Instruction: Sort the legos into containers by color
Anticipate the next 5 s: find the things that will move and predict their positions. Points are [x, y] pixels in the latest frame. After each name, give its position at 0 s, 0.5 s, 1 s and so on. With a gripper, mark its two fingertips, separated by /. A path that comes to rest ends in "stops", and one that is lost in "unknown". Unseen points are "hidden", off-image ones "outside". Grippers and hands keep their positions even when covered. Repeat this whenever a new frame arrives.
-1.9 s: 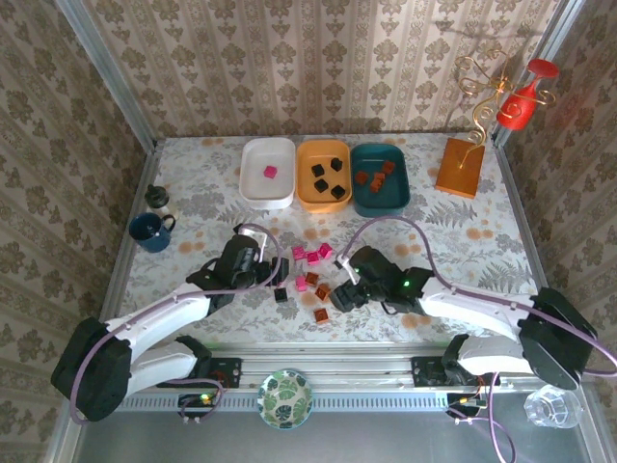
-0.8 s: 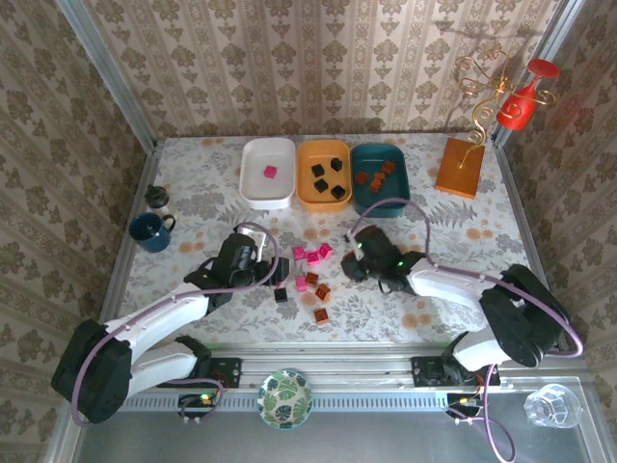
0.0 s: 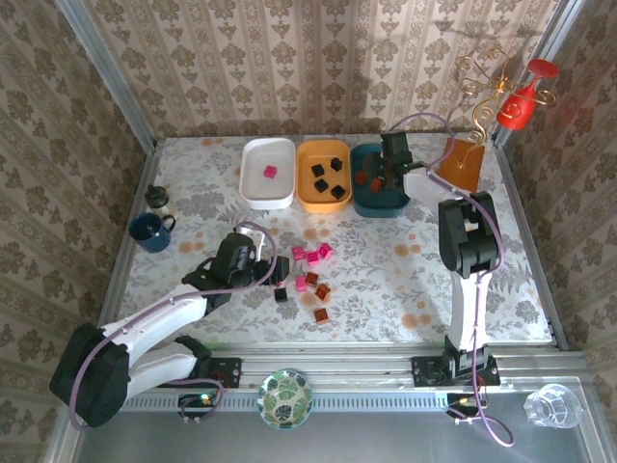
pink lego brick: [298, 253] [298, 253] hidden hidden hidden hidden hidden hidden hidden hidden [255, 180]
robot's left gripper: [263, 258]/[286, 261] [266, 258]/[289, 262] [282, 251]/[299, 254] [291, 254]/[307, 258] [292, 253]/[304, 256] [293, 249]/[306, 252] [281, 219]/[291, 220] [254, 170]/[265, 169] [244, 177]/[267, 177] [250, 253]/[273, 257] [266, 272]/[281, 274]
robot's right gripper: [371, 162]/[383, 165] [362, 184]/[386, 186] [357, 234]/[383, 230] [357, 230]/[384, 226] [358, 230]/[384, 226] [358, 230]/[384, 226] [358, 230]/[384, 226] [358, 231]/[384, 227] [357, 230]/[384, 225] [346, 237]/[371, 228] [346, 236]/[372, 228]

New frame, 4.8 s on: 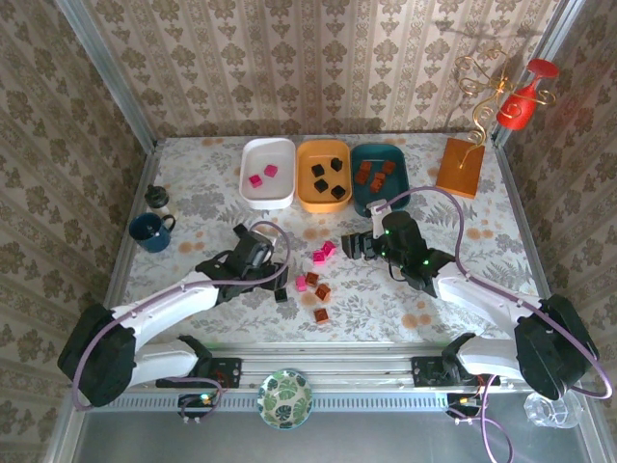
robot's left gripper: [265, 268]/[282, 271] [268, 275]/[280, 277] [272, 275]/[284, 277] [277, 275]/[285, 277] [264, 202]/[273, 202] [254, 157]/[267, 156] [266, 205]/[286, 207] [254, 255]/[275, 258] [261, 259]/[271, 261] [259, 202]/[269, 202] [242, 166]/[257, 164]

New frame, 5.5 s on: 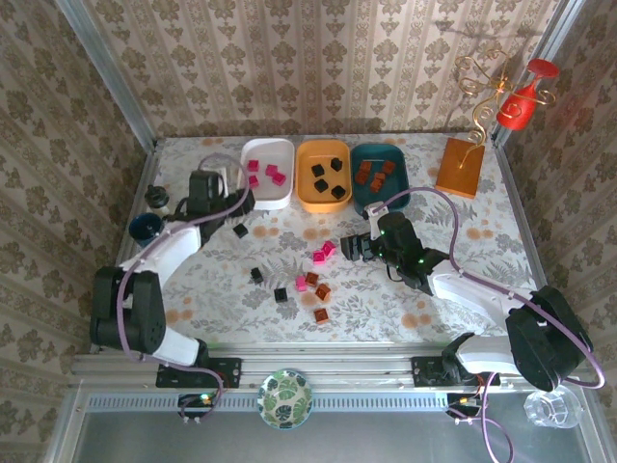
black lego brick: [240, 231] hidden hidden hidden hidden [308, 181] stops
black lego brick: [256, 276] [256, 276] [256, 276] [256, 276] [256, 276] [256, 276] hidden hidden hidden hidden [321, 158]
robot's left gripper: [228, 199]/[248, 195] [236, 233]/[256, 229] [239, 226]/[251, 224] [278, 203]/[288, 204] [312, 166]/[327, 169] [284, 197]/[306, 201] [244, 267]/[267, 268] [261, 272]/[271, 272] [291, 220]/[299, 221] [308, 152]/[316, 153] [290, 170]/[310, 173]

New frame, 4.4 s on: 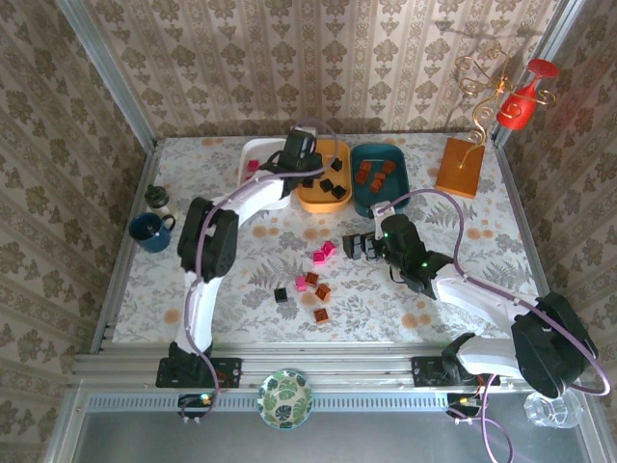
black lego brick: [281, 295] [281, 295] hidden hidden hidden hidden hidden [329, 175] stops
robot's left gripper: [308, 159]/[315, 160] [293, 159]/[313, 161] [270, 253]/[293, 259] [269, 288]/[292, 292] [273, 290]/[285, 292] [276, 244]/[286, 244] [304, 181]/[313, 181] [312, 156]/[330, 158] [271, 208]/[294, 211] [250, 236]/[274, 238] [248, 235]/[273, 237]
robot's right gripper: [348, 236]/[380, 228] [349, 235]/[381, 227] [349, 235]/[381, 227] [348, 237]/[380, 228] [335, 244]/[363, 230] [326, 251]/[350, 232] [339, 238]/[369, 223] [344, 235]/[375, 222] [333, 247]/[363, 233] [330, 244]/[345, 240] [323, 242]/[333, 240]

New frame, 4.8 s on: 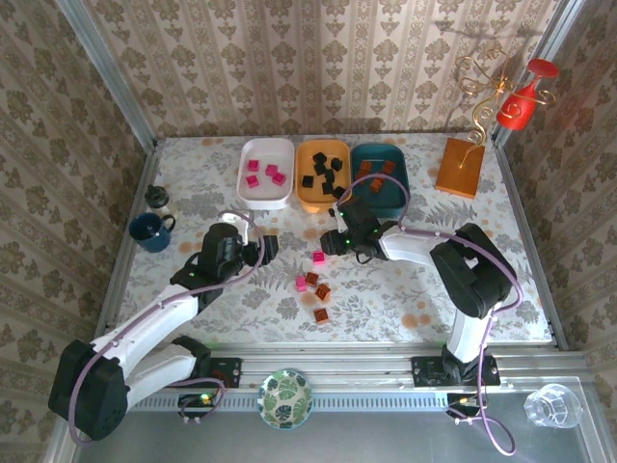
robot's left gripper: [249, 235]/[273, 237] [248, 236]/[272, 237] [247, 236]/[272, 237] [244, 236]/[269, 237] [244, 237]/[269, 238] [237, 239]/[262, 239] [223, 247]/[249, 245] [231, 252]/[256, 251] stops
robot's right gripper: [326, 243]/[337, 241] [319, 243]/[331, 241] [311, 241]/[327, 235] [316, 245]/[329, 240] [325, 243]/[335, 238] [318, 224]/[328, 221] [273, 180]/[284, 179] [282, 193]/[302, 189] [308, 268]/[328, 252] [312, 263]/[326, 252] [319, 261]/[331, 252]

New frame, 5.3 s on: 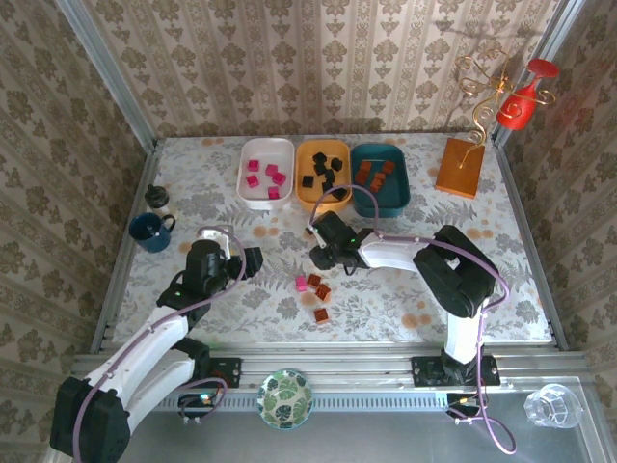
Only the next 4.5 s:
pink lego brick: [301, 284] [301, 284] [301, 284] [301, 284] hidden hidden hidden hidden hidden [269, 186]
brown lego brick: [313, 281] [313, 281] [313, 281] [313, 281] [314, 280] [329, 276] [337, 274] stops
robot's left gripper: [232, 251]/[257, 249] [225, 252]/[250, 249] [230, 258]/[254, 255] [271, 270]/[295, 274] [289, 276]/[310, 280] [291, 274]/[305, 277] [297, 277]/[306, 279] [275, 226]/[284, 226] [256, 175]/[263, 173] [244, 175]/[265, 171]
robot's right gripper: [318, 256]/[327, 250] [265, 186]/[274, 183] [263, 172]/[283, 170] [313, 205]/[339, 199] [348, 239]/[375, 232] [348, 239]/[376, 231] [349, 238]/[377, 230] [355, 237]/[383, 229] [352, 239]/[380, 231] [335, 247]/[363, 237]

